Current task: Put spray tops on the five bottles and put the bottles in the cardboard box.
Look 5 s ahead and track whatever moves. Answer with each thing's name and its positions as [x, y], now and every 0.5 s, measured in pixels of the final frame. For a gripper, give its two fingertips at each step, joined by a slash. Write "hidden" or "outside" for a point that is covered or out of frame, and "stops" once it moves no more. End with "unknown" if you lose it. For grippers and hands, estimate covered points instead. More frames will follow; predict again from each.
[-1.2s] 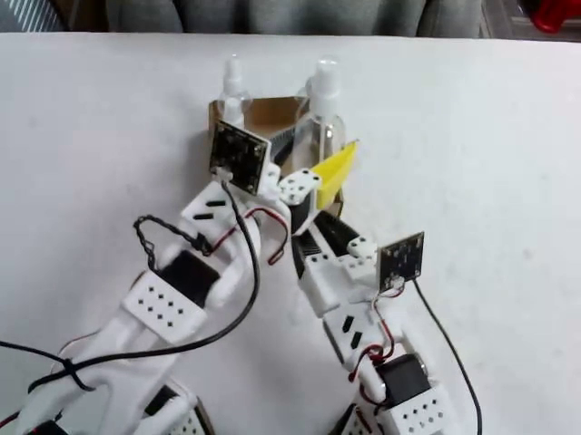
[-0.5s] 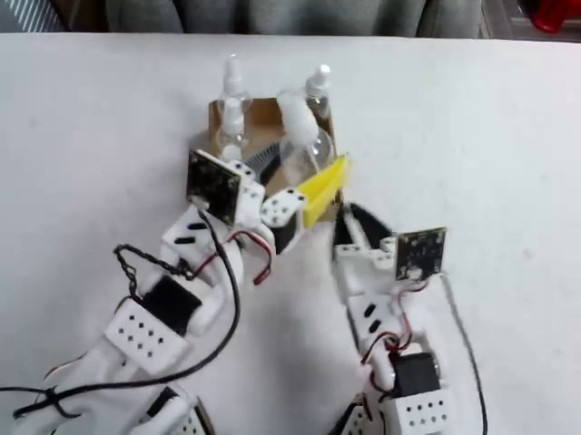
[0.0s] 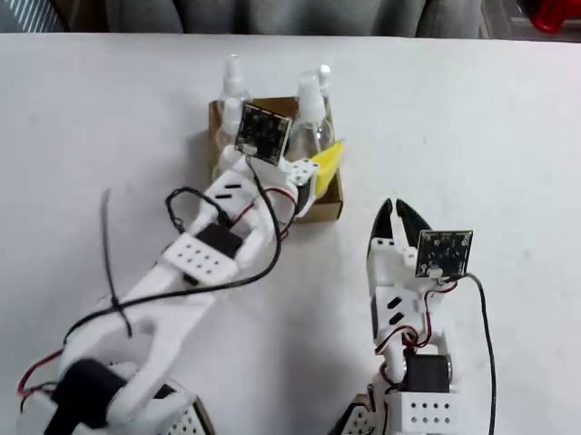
clear spray bottle with white top: [310, 133] [313, 141] [310, 138] [309, 139] [313, 146] [314, 151] [315, 151] [315, 164] stops
left gripper: [295, 129]/[342, 140] [298, 134]/[347, 141] [294, 131]/[341, 136] [293, 132]/[340, 137] [297, 139]/[340, 145] [299, 146]/[339, 152] [298, 145]/[341, 153] [299, 148]/[360, 179] [299, 147]/[365, 186] stops

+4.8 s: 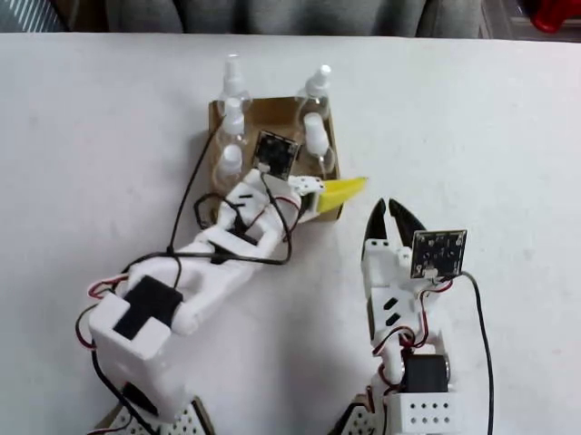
left gripper: [298, 145]/[367, 178] [298, 152]/[366, 190] [295, 159]/[363, 202] [277, 167]/[348, 212] [248, 177]/[322, 219] [222, 189]/[297, 229] [205, 209]/[278, 249] [188, 230]/[258, 269] [185, 240]/[237, 271] [187, 248]/[216, 269] [188, 254]/[199, 267]
right gripper: [381, 198]/[390, 198] [381, 200]/[390, 200] [381, 200]/[389, 200] [380, 201]/[389, 201] [378, 203]/[387, 203] [376, 205]/[385, 205] [374, 208]/[383, 208] [373, 211]/[381, 211] [365, 238]/[373, 238] [356, 272]/[363, 271] [349, 299]/[356, 297]

